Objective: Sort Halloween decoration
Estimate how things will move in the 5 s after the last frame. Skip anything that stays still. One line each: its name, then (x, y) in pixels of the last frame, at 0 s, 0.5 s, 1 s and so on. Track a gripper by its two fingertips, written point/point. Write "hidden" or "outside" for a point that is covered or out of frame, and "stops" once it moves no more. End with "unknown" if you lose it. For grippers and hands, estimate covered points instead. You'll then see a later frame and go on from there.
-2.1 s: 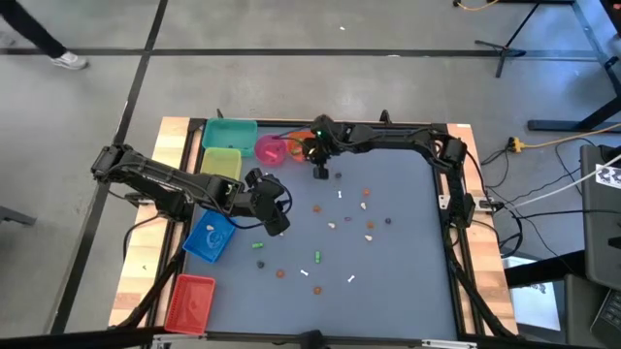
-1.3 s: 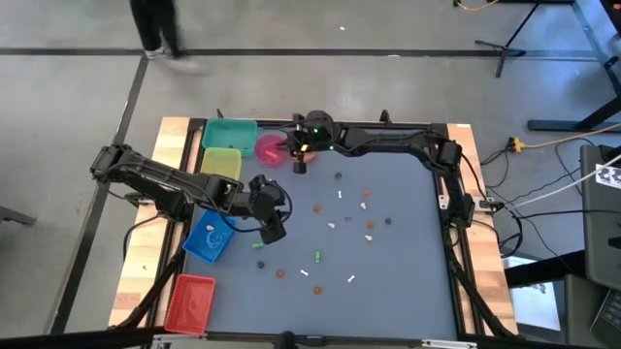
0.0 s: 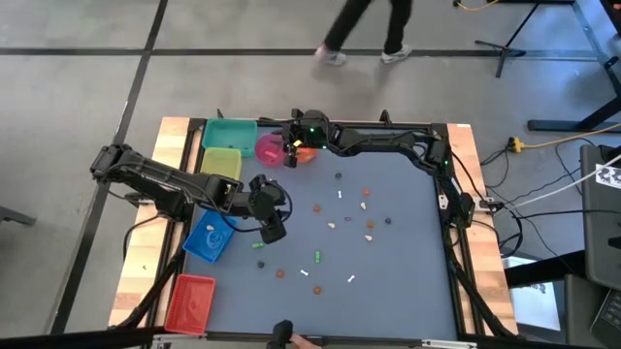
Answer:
green candy decoration: (257, 245) (257, 245) hidden hidden hidden hidden hidden hidden hidden hidden (308, 187)
robot's left gripper: (287, 205)/(290, 213) (286, 216)/(288, 224) (277, 228)/(279, 236) (262, 230)/(265, 242) (259, 235)/(261, 246) (261, 237)/(261, 249) (260, 239)/(260, 250) (260, 243)/(259, 249) (259, 247)/(259, 249) (266, 246)/(266, 247) (299, 206)/(299, 208)
robot's right gripper: (271, 140)/(273, 133) (277, 141)/(279, 132) (316, 145)/(317, 135) (350, 174)/(348, 162) (359, 195)/(359, 185) (354, 203)/(355, 194) stops

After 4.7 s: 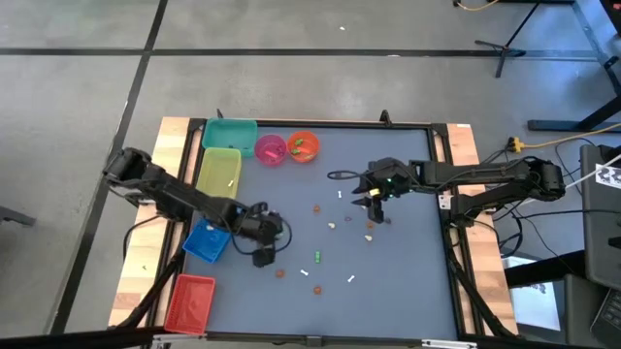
green candy decoration: hidden (308, 187) (310, 151) hidden hidden hidden hidden hidden (303, 149) stops
robot's left gripper: (278, 238)/(278, 239) (308, 187)/(309, 189) (313, 137)/(314, 138) (312, 140)/(313, 141) (309, 141)/(313, 145) (309, 140)/(314, 146) (315, 142)/(320, 150) (326, 166)/(329, 175) (327, 225)/(325, 234) (315, 265)/(311, 275) (309, 273)/(305, 282)

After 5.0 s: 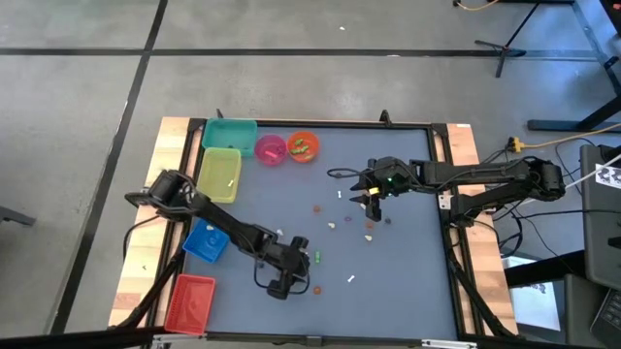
robot's left gripper: (309, 273)/(305, 282) (306, 271)/(303, 281) (305, 271)/(303, 279) (305, 270)/(303, 278) (306, 269)/(304, 276) (304, 271)/(304, 274) (304, 272)/(304, 273) (305, 274)/(305, 275) (314, 271)/(314, 272) (306, 234)/(306, 235) (277, 194)/(277, 195)

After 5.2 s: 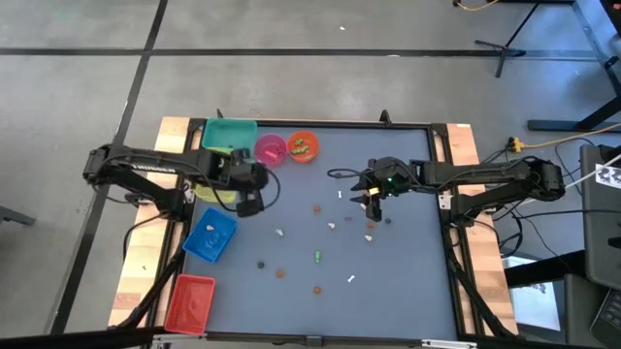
robot's left gripper: (260, 183)/(260, 184) (228, 172)/(228, 173) (225, 178)/(225, 178) (225, 175)/(227, 180) (224, 173)/(228, 182) (234, 169)/(239, 178) (266, 189)/(271, 197) (276, 242)/(276, 252) (268, 262)/(267, 272) (264, 260)/(264, 270) (261, 259)/(260, 270)

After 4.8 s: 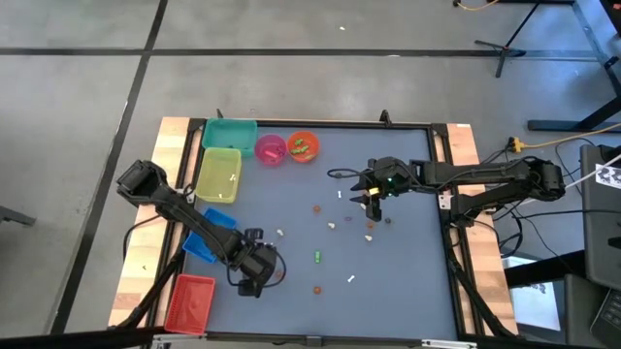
robot's left gripper: (263, 260)/(262, 271) (264, 262)/(263, 272) (262, 260)/(261, 270) (263, 261)/(262, 269) (263, 263)/(262, 268) (262, 263)/(262, 268) (264, 263)/(264, 268) (279, 248)/(279, 253) (298, 197)/(299, 201) (282, 151)/(284, 156) (252, 135)/(254, 138)

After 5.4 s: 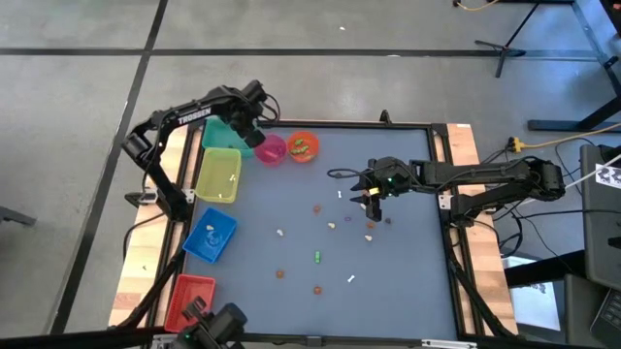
robot's right gripper: (351, 200)/(352, 190) (351, 200)/(352, 191) (351, 200)/(352, 191) (351, 206)/(351, 197) (351, 212)/(351, 202) (349, 216)/(350, 206) (347, 219)/(348, 210) (348, 221)/(348, 212) stops

